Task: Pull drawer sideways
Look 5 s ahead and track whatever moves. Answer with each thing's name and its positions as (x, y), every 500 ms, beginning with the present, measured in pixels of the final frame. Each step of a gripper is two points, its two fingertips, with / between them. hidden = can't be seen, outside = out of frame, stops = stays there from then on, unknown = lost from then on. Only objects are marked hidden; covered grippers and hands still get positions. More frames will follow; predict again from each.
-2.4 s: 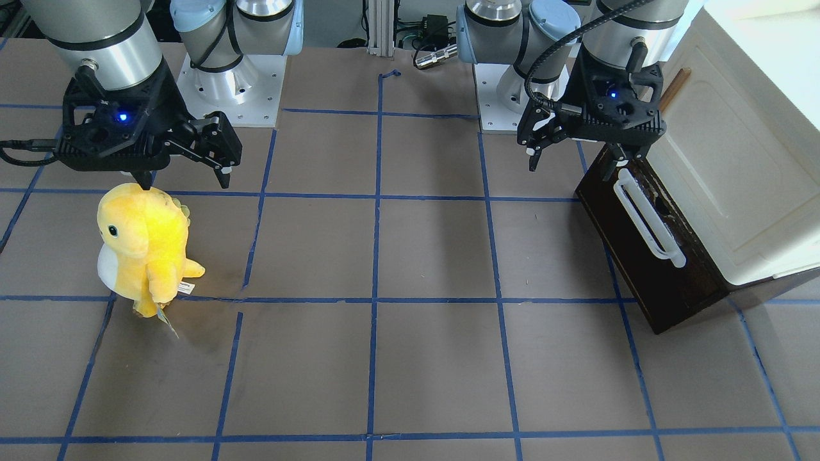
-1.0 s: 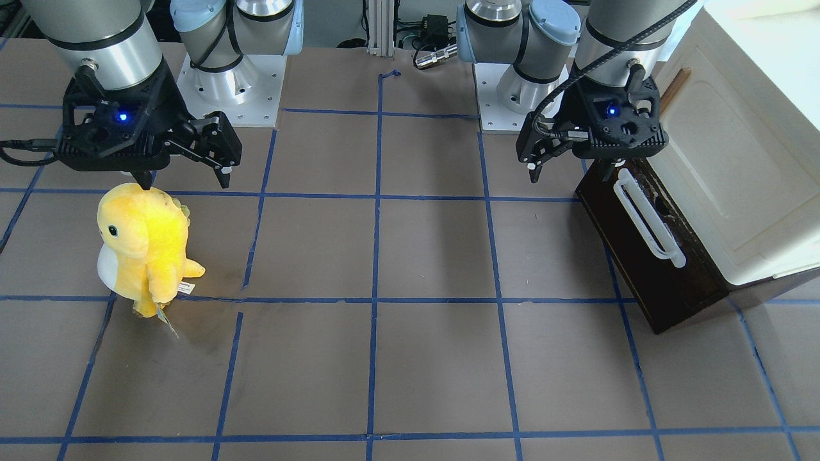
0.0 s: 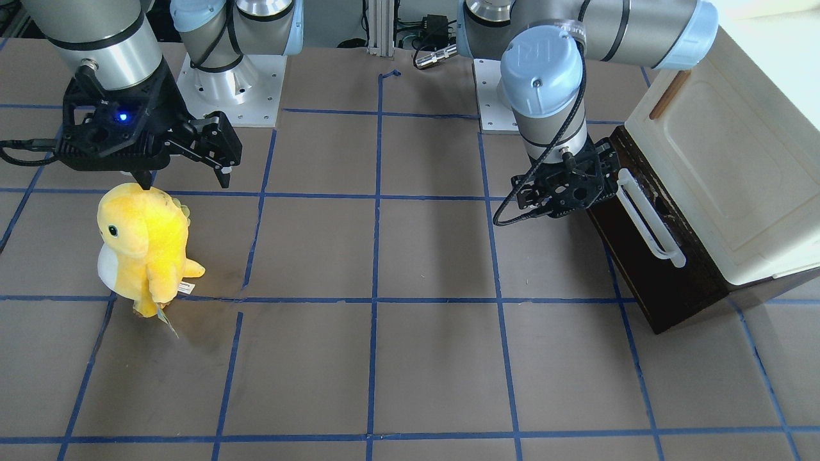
right gripper: (588, 206)/(618, 181) (605, 212)/(627, 178) (616, 218)/(637, 184) (627, 224)/(647, 191) (637, 231)/(658, 200) (647, 238)/(669, 213) (652, 238)/(671, 216) (653, 236)/(670, 216) (652, 233)/(667, 215) stops

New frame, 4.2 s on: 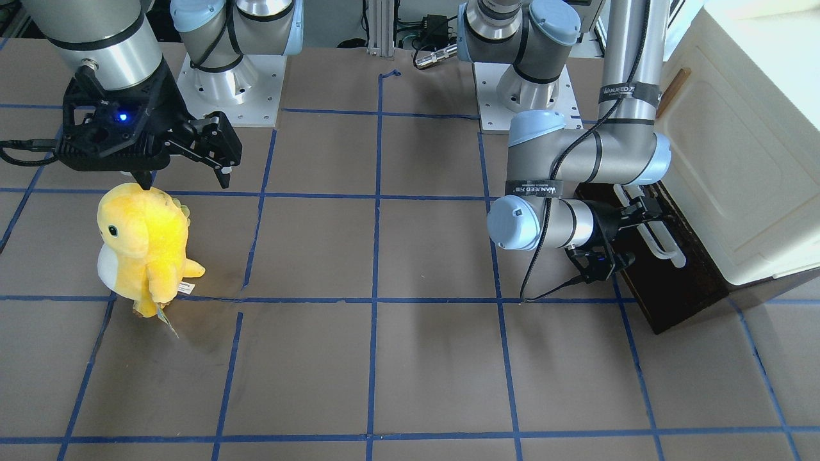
right gripper: (652, 232)/(666, 214) (651, 230)/(664, 214) (650, 228)/(661, 215) (649, 226)/(658, 215) (649, 225)/(655, 215) (648, 224)/(653, 215) (648, 225)/(652, 216) (648, 226)/(652, 217) (648, 227)/(652, 218) stops

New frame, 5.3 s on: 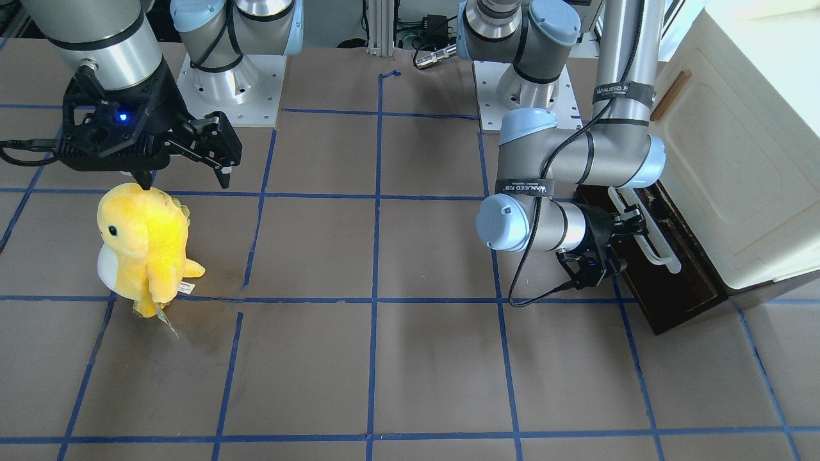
dark wooden drawer with white handle: (653, 241) (651, 241) (649, 241) (648, 242) (646, 242) (644, 241) (642, 241) (639, 240) stops
right gripper: (641, 229)/(644, 220) (636, 230)/(640, 221) (632, 232)/(636, 223) (629, 233)/(633, 224) (624, 235)/(628, 226) (617, 236)/(621, 228) (611, 238)/(614, 229) (601, 241)/(605, 232) (593, 242)/(597, 233) (589, 243)/(593, 234) (585, 243)/(589, 232)

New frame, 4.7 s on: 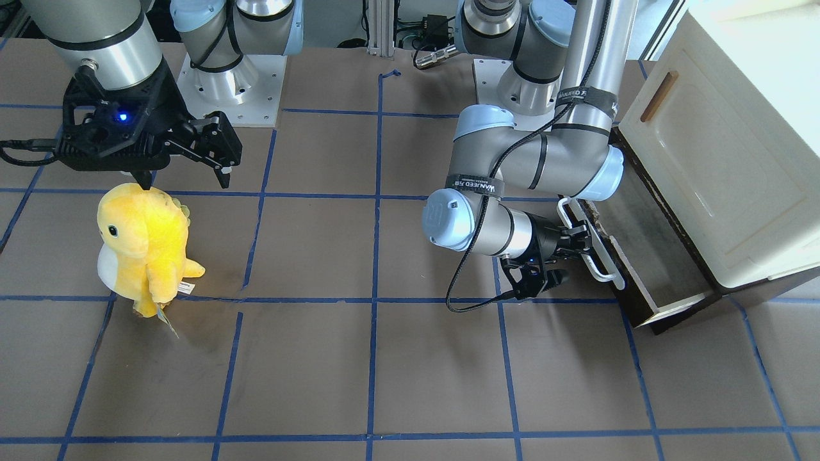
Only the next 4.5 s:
right gripper: (587, 243)/(591, 234) (583, 243)/(588, 231) (579, 242)/(585, 228) (576, 242)/(582, 224) (551, 226)/(591, 218) (525, 166)/(587, 170) (533, 164)/(599, 170) (541, 161)/(610, 169) stops

